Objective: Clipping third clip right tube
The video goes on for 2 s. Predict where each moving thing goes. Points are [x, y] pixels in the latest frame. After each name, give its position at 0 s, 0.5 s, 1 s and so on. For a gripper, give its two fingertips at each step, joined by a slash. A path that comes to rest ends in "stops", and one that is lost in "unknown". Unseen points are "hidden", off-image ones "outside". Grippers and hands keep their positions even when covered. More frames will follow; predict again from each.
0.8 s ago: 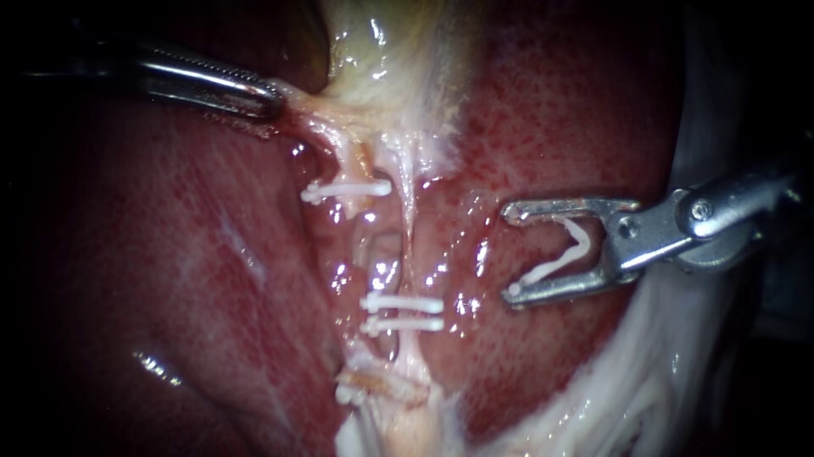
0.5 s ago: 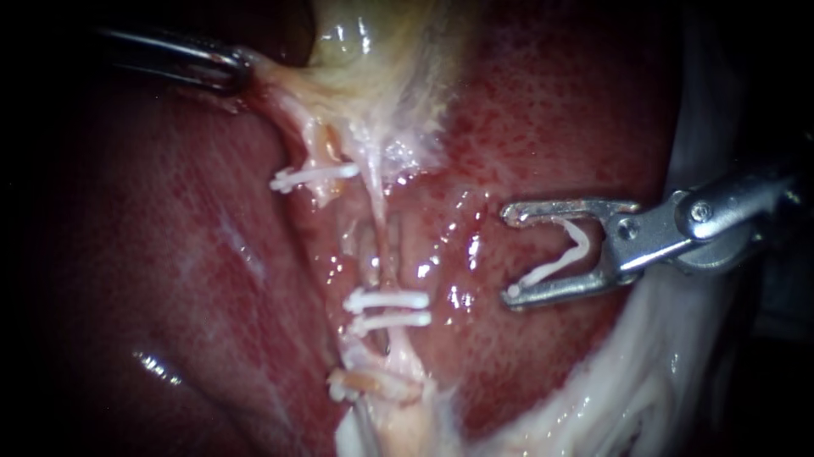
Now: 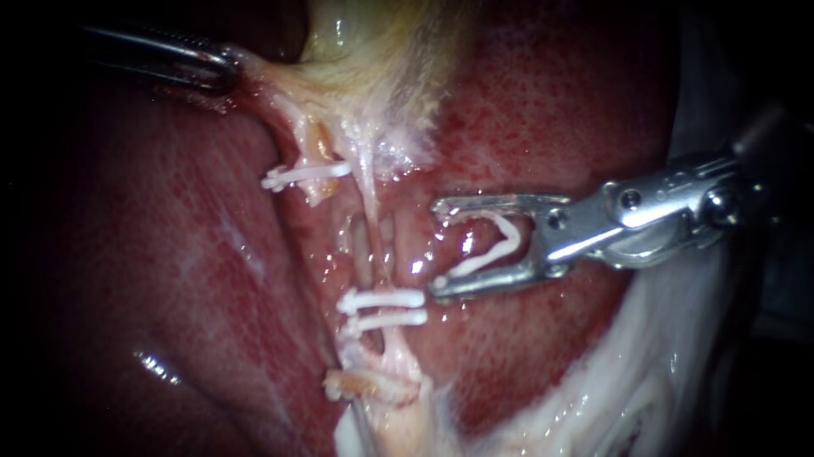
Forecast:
white surgical clip: [482, 245] [406, 239] [395, 231] [385, 224] [374, 217]
right gripper: [432, 207]/[429, 291] [362, 206]/[356, 274] [348, 208]/[343, 260] [334, 210]/[331, 245] [319, 212]/[318, 231]

